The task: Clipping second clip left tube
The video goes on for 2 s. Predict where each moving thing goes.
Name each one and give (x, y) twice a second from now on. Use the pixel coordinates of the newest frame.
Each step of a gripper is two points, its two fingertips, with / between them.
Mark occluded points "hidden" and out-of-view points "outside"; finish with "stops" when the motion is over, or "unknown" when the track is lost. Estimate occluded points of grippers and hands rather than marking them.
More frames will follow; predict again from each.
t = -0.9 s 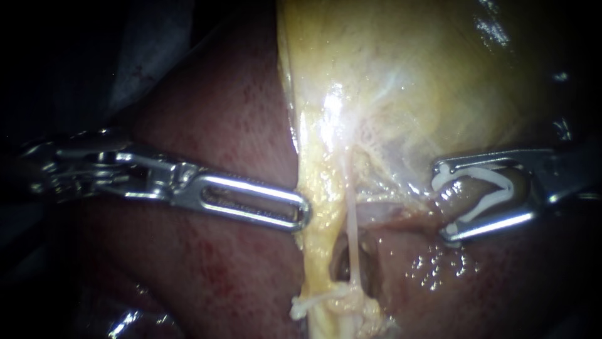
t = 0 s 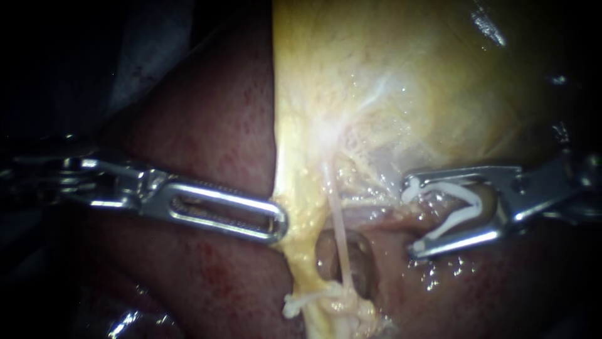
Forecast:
white surgical clip: (442, 214) (366, 257) (339, 273) (313, 285) (302, 291)
right gripper: (404, 177)/(411, 254) (334, 228)/(333, 294) (314, 244)/(308, 310) (284, 265)/(284, 319) (272, 283)/(277, 315)

